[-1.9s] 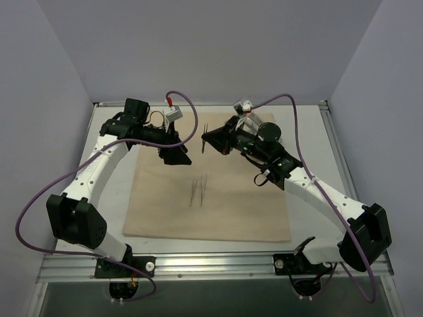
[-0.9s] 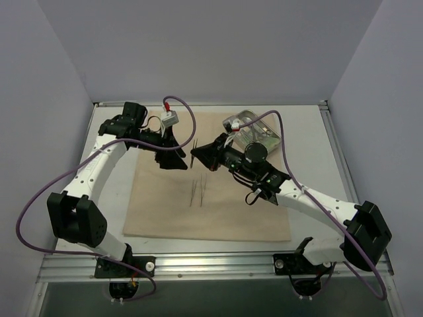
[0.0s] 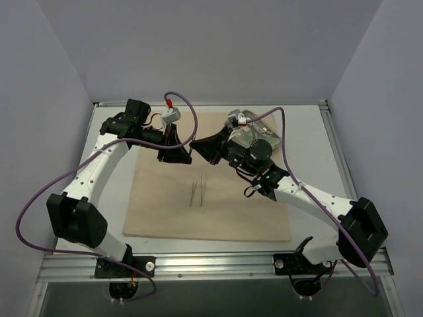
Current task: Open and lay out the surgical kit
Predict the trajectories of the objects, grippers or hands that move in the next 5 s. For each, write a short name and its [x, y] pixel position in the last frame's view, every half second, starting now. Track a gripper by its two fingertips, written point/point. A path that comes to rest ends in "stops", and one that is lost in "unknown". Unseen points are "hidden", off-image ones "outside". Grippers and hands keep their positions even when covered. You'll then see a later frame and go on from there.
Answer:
short steel tweezers: [192, 143] [192, 141] [191, 137] [191, 138] [191, 138] [192, 138] [204, 145] [210, 185] [210, 195] [210, 190] [211, 190]
robot's left gripper: [192, 160]/[192, 161] [192, 159]/[192, 161] [191, 156]/[191, 156] [188, 152]/[188, 152] [188, 152]/[188, 152] [189, 152]/[189, 152] [183, 153]/[191, 162] [166, 158]/[176, 165] [173, 164]/[180, 169] stops
robot's right gripper: [190, 142]/[191, 141] [190, 141]/[191, 140] [189, 144]/[193, 140] [196, 140]/[205, 138] [192, 142]/[199, 142] [189, 139]/[195, 139] [198, 140]/[200, 140] [208, 190]/[209, 191] [209, 193]/[210, 193] [207, 184]/[208, 184] [209, 188]/[211, 189]

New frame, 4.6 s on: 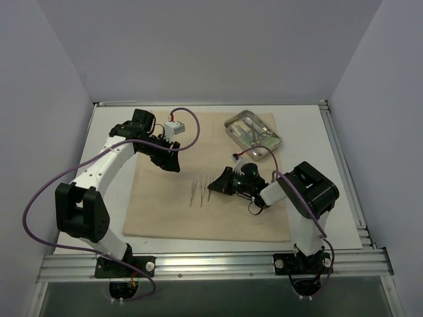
steel surgical scissors: [254, 135] [254, 135] [254, 135] [254, 135] [254, 135] [254, 135] [254, 135] [255, 131] [256, 127] [257, 124] [249, 144]
robot's left gripper: [174, 165]/[180, 170] [174, 165]/[180, 170] [174, 165]/[180, 170] [174, 165]/[180, 170] [159, 157]/[166, 161] [145, 155]/[154, 158] [144, 159]/[154, 162] stops
robot's right gripper: [209, 187]/[210, 187] [209, 189]/[211, 189] [209, 186]/[214, 187] [214, 183]/[221, 184] [232, 148]/[240, 148] [258, 129]/[262, 129] [253, 130]/[257, 130] [252, 133]/[254, 133] [251, 129]/[253, 129] [250, 119]/[253, 118] [237, 129]/[240, 128]

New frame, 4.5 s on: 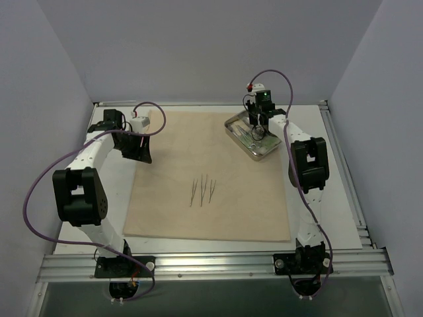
steel surgical scissors: [257, 124] [249, 146] [240, 168] [232, 190] stops
robot's right gripper: [250, 119]/[253, 118] [237, 132]/[240, 132] [233, 183]/[235, 183] [231, 186]/[233, 186] [229, 185]/[236, 186] [242, 136]/[248, 136] [246, 131]/[250, 130] [245, 135]/[250, 134] [246, 136]/[250, 135] [247, 136]/[251, 135] [250, 136]/[252, 135]

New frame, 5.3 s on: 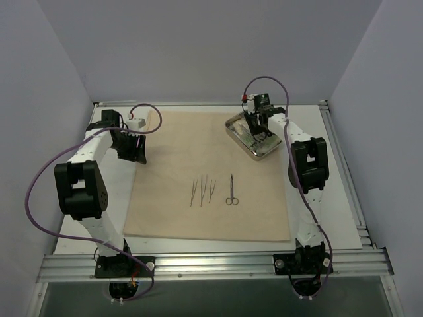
long ring-handled forceps: [250, 137] [250, 137] [250, 137] [250, 137] [250, 137] [250, 137] [251, 136] [252, 130] [254, 121] [250, 164] [247, 189]
robot's right gripper: [252, 133]/[256, 132] [250, 140]/[253, 138] [249, 140]/[252, 139] [249, 140]/[251, 139] [251, 140]/[253, 139] [252, 141]/[254, 140] [252, 141]/[253, 140] [253, 133]/[255, 132] [257, 123]/[259, 123] [247, 181]/[249, 181] [247, 193]/[249, 193]

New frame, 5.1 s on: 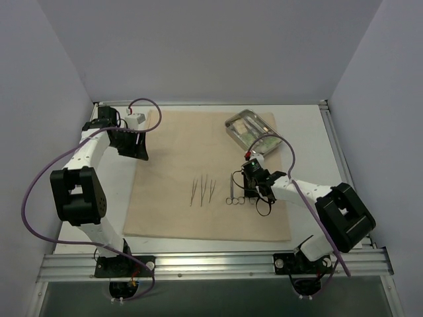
dark-handled surgical scissors: [258, 131] [258, 131] [258, 131] [258, 131] [258, 131] [258, 132] [257, 133] [256, 132] [256, 131] [259, 148] [266, 186]
robot's right gripper: [247, 193]/[249, 193] [248, 193]/[250, 192] [248, 194]/[252, 194] [257, 151]/[262, 151] [253, 125]/[258, 124] [253, 134]/[258, 133] [252, 137]/[255, 136] [253, 136]/[255, 135] [254, 114]/[257, 113] [257, 152]/[260, 152] [263, 188]/[266, 188]

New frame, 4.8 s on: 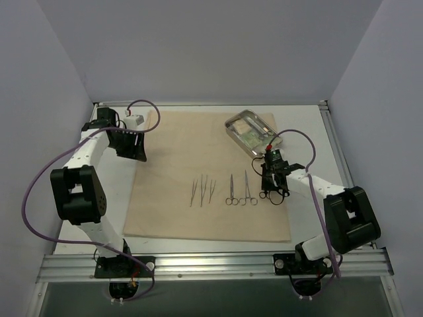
robot's right gripper: [264, 188]/[267, 188] [264, 191]/[267, 191] [263, 191]/[266, 191] [262, 194]/[265, 194] [262, 194]/[267, 194] [261, 192]/[266, 193] [259, 143]/[267, 142] [250, 133]/[258, 131] [245, 138]/[254, 134] [247, 141]/[252, 138] [252, 131]/[253, 130]

